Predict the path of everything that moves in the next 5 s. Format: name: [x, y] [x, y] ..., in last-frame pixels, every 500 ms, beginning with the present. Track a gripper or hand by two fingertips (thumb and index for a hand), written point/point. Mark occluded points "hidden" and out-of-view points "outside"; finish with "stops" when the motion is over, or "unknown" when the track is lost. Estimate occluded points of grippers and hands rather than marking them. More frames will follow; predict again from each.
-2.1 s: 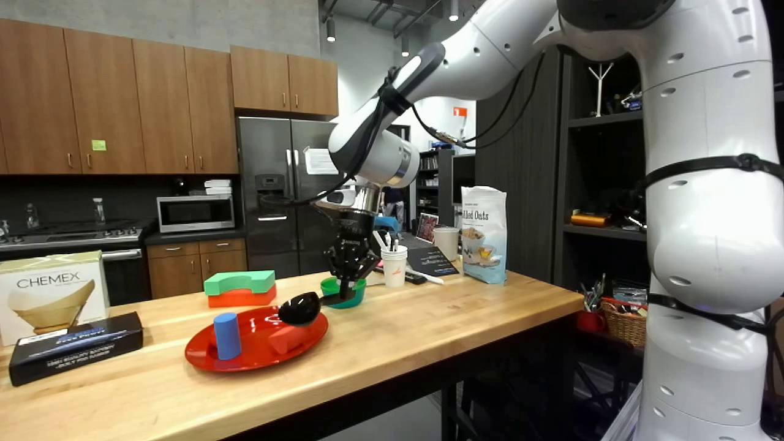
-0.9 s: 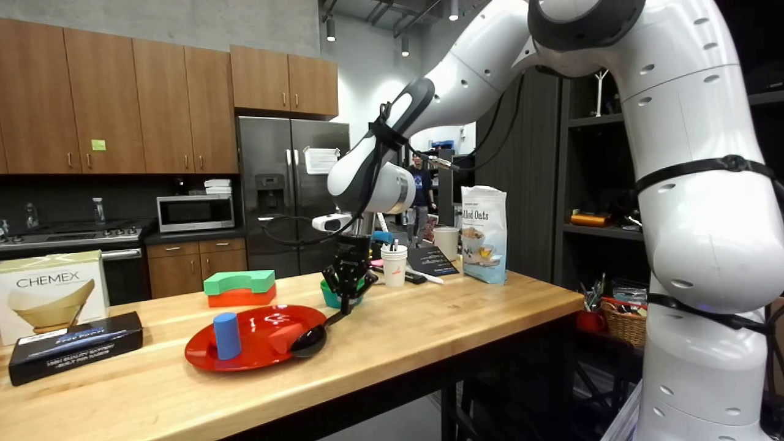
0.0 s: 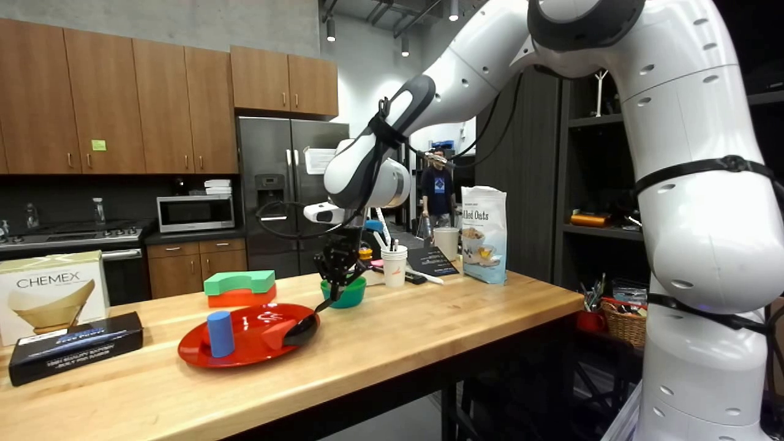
black serving spoon: [312, 320] [311, 325] [304, 326] [280, 338] [283, 314] [297, 301] [300, 303] [292, 307] [284, 312] [277, 317] [282, 320]
red plate: [249, 336] [247, 336] [241, 334] [234, 333] stops
blue cylinder block: [220, 333] [219, 333] [212, 332] [205, 332] stops
red rectangular block: [281, 334] [279, 333] [272, 332] [266, 332] stops
red toy fruit: [214, 339] [213, 339] [206, 338] [199, 338] stops
gripper: [334, 300]/[336, 300] [327, 294]/[329, 294] [314, 287]/[316, 288] [301, 301]/[303, 301] [308, 293]/[310, 293] [329, 274]/[330, 275] [329, 275]/[331, 276] [327, 282]/[328, 282] [320, 287]/[321, 287] [310, 291]/[311, 291] [315, 293]/[316, 294]

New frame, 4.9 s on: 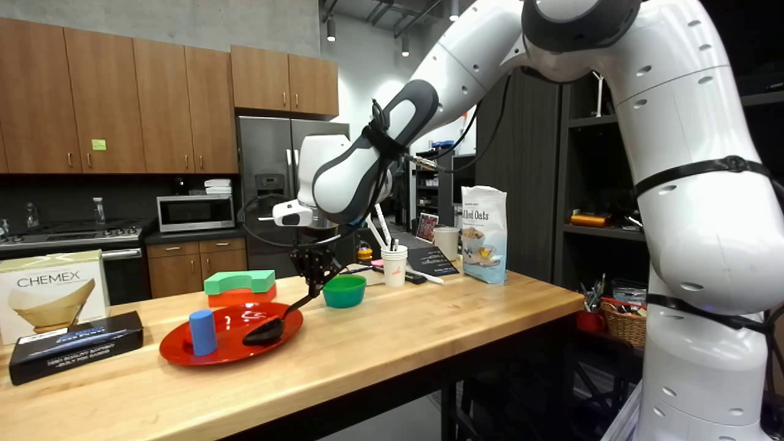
black serving spoon: [279, 321] [291, 318] [294, 314] [286, 308] [280, 303] [281, 305] [282, 306] [282, 309] [280, 303] [266, 304] [250, 306]
blue cylinder block: [203, 332] [218, 335] stops
red rectangular block: [263, 328] [273, 326] [275, 325] [264, 322] [253, 320] [252, 322] [251, 324] [249, 325] [250, 320] [232, 320] [212, 321]
gripper: [314, 296]/[315, 296] [316, 286]/[317, 286] [315, 280]/[316, 280] [307, 272]/[309, 272] [297, 267]/[299, 268] [297, 269]/[298, 270] [299, 276]/[300, 277] [300, 277]/[301, 278] [299, 272]/[300, 273] [289, 258]/[290, 259] [279, 258]/[280, 259]

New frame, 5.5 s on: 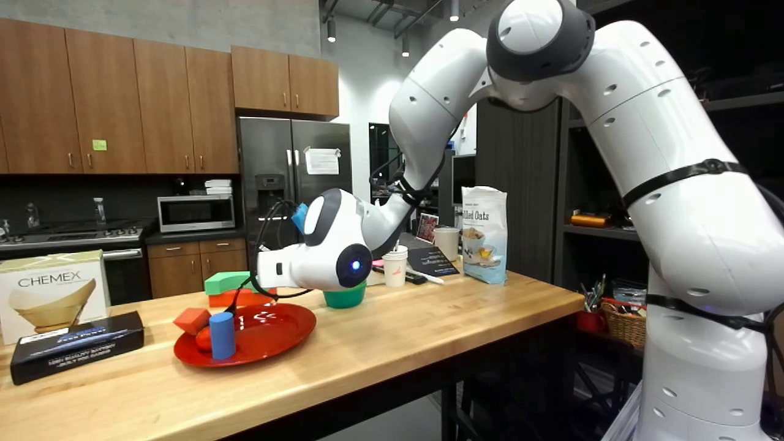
black serving spoon: [235, 307] [235, 307] [236, 307] [215, 305] [197, 298] [211, 269] [238, 258] [270, 255] [296, 252] [307, 246] [315, 241]
red rectangular block: [192, 321] [196, 321] [198, 323] [172, 321] [152, 314] [173, 281] [203, 272] [237, 270] [266, 268] [277, 261] [286, 253]
gripper: [262, 263]/[263, 264] [262, 264]/[263, 265] [262, 266]/[263, 267] [222, 279]/[223, 281] [227, 270]/[228, 271] [241, 235]/[242, 236] [263, 231]/[264, 232] [295, 229]/[296, 230] [318, 219]/[319, 220] [327, 215]/[328, 216] [338, 212]/[338, 213]

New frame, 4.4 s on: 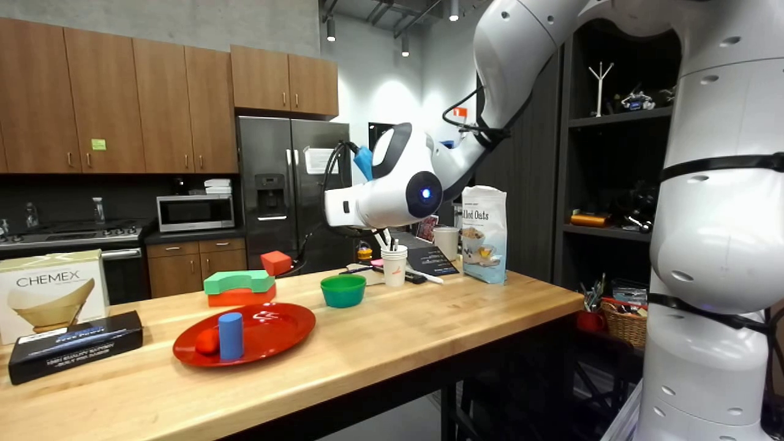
black serving spoon: [305, 247] [314, 241] [322, 239] [341, 238] [359, 243] [368, 249] [363, 256] [365, 256] [359, 248] stops
red rectangular block: [276, 262] [285, 254] [293, 249] [314, 246] [334, 249] [341, 253] [335, 264] [339, 265] [333, 258] stops
gripper: [325, 215]/[326, 216] [335, 212]/[336, 213] [346, 212]/[347, 213] [368, 212]/[368, 213] [388, 218]/[389, 219] [398, 220]/[399, 221] [389, 231]/[390, 232] [390, 225]/[390, 226] [381, 216]/[381, 217] stops

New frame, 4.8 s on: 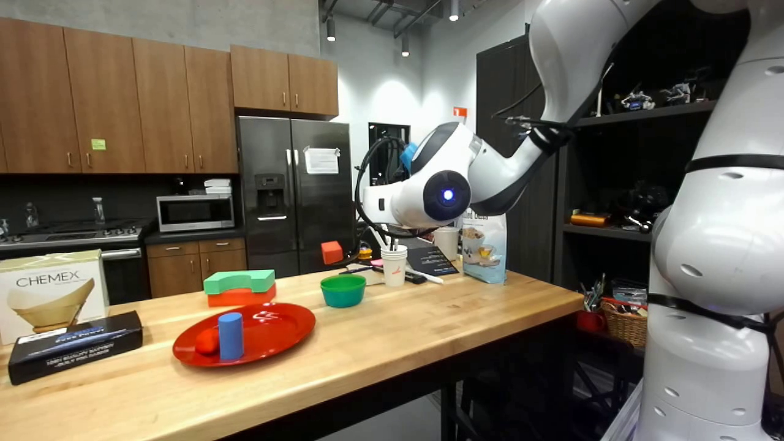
black serving spoon: [356, 244] [356, 246] [355, 250] [353, 256] [359, 255] [364, 253] [363, 246] [362, 238] [358, 237] [349, 243] [337, 252]
red rectangular block: [332, 252] [331, 255] [330, 259] [330, 263] [336, 265] [341, 268] [343, 275] [344, 282] stops
gripper: [382, 212]/[383, 212] [382, 213]/[383, 214] [379, 221]/[380, 222] [378, 219]/[379, 220] [382, 223]/[383, 224] [406, 209]/[407, 210] [409, 207]/[409, 208] [402, 206]/[402, 207] [389, 214]/[390, 215] [371, 225]/[372, 226] [368, 223]/[369, 224]

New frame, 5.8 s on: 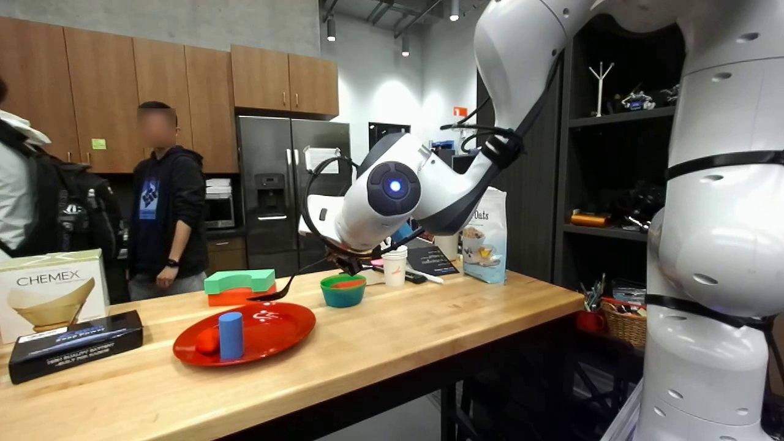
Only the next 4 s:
black serving spoon: [298, 281] [286, 304] [294, 312] [298, 313] [298, 313] [298, 314] [294, 304] [300, 290] [312, 276]
human hand on the right: [157, 283]/[159, 289] [104, 244]/[105, 252] [51, 185]/[50, 196] outside outside outside outside outside outside
gripper: [328, 255]/[329, 257] [317, 273]/[318, 274] [320, 272]/[321, 273] [319, 267]/[320, 268] [319, 268]/[320, 268] [318, 268]/[319, 269] [312, 254]/[313, 254] [311, 249]/[312, 249] [334, 239]/[335, 240]

